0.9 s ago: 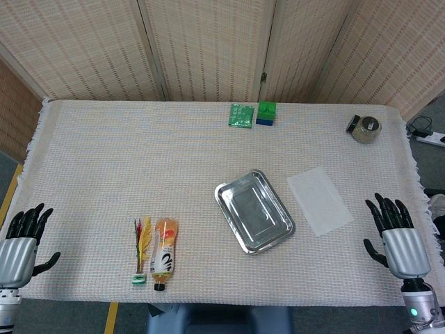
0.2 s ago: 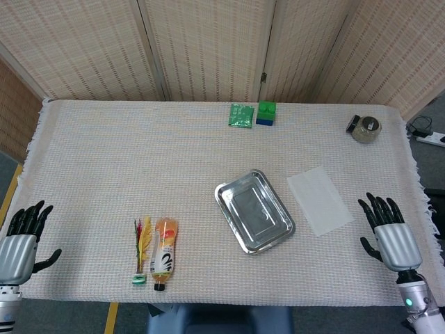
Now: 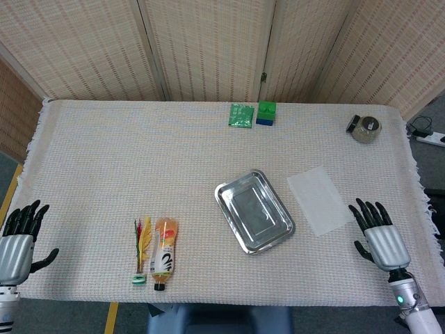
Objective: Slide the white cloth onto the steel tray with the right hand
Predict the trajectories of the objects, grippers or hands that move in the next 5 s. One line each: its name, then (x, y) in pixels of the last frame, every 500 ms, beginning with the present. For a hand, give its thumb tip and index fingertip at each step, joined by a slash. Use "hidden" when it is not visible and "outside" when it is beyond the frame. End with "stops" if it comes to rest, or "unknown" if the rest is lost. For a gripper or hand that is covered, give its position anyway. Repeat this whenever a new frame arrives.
white cloth: (320, 200) (320, 200) (320, 200) (320, 200) (318, 198) (317, 197) (315, 192) (311, 187) (305, 186) (285, 190) (260, 198)
left robot hand: (58, 249)/(48, 205) (56, 248)/(46, 205) (54, 247)/(42, 203) (52, 246)/(39, 202) (49, 244)/(36, 201) (47, 244)/(33, 200) (45, 243)/(31, 200) (43, 242)/(28, 199) stops
right robot hand: (355, 241)/(349, 205) (343, 250)/(335, 225) (337, 240)/(330, 222) (330, 235)/(325, 219) (327, 230)/(322, 218) (327, 228)/(323, 217) (325, 223)/(322, 213) (322, 217)/(319, 208) (317, 212)/(316, 208) (301, 212)/(300, 208) (278, 217)/(277, 213)

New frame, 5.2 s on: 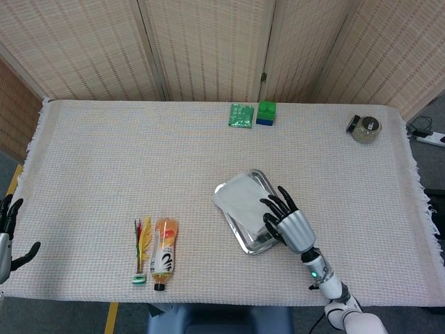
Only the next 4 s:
white cloth: (247, 204) (245, 205) (249, 209) (252, 209) (254, 208) (254, 208) stops
right robot hand: (266, 223)/(264, 219) (266, 229)/(264, 225) (269, 234)/(266, 230) (272, 235)/(269, 230) (270, 238)/(268, 232) (270, 238)/(264, 226) (269, 240)/(257, 218) (278, 241)/(268, 215) (309, 235)/(306, 205)

